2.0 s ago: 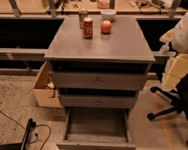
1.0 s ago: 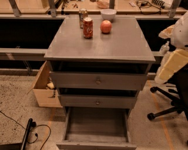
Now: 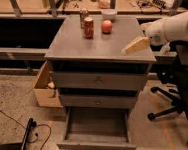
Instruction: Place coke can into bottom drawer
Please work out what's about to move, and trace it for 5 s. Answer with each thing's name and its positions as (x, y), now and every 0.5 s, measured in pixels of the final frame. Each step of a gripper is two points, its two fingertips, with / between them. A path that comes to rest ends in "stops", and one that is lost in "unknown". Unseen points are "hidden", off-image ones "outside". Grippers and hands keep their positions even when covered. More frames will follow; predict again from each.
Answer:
red coke can: (88, 28) (88, 28) (88, 28) (88, 28) (88, 28) (88, 28) (88, 28) (88, 28) (89, 27) (92, 27) (100, 30)
robot gripper: (124, 52)/(142, 26) (116, 47)/(136, 25) (108, 42)/(129, 24) (99, 38)/(121, 23) (89, 37)/(110, 23) (82, 36)/(101, 23) (78, 34)/(95, 23) (81, 31)/(89, 24) (84, 29)/(88, 24) (86, 29)/(91, 23) (94, 32)/(98, 27)

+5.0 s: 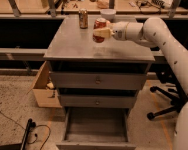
red coke can: (100, 30) (104, 41) (102, 47) (99, 50) (95, 65) (93, 85) (95, 103) (96, 106) (100, 110) (104, 113) (106, 113)
robot gripper: (94, 32)/(98, 27) (98, 43)/(102, 37) (97, 50)/(100, 44) (93, 52)/(96, 45) (88, 67)/(92, 60) (85, 87)/(89, 81) (88, 105)/(91, 99) (89, 106)/(93, 101) (94, 110)/(97, 106) (99, 112)/(101, 110) (102, 111)/(104, 112)

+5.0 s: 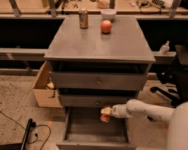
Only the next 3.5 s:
red coke can: (106, 113) (104, 116) (105, 118) (103, 124) (103, 128) (100, 127) (95, 124) (97, 125)
robot gripper: (102, 111)/(104, 112) (100, 114)/(103, 116) (101, 115)/(104, 118) (100, 121)/(104, 124) (99, 125)/(105, 129) (98, 123)/(106, 129) (97, 120)/(113, 128) (98, 119)/(119, 129)

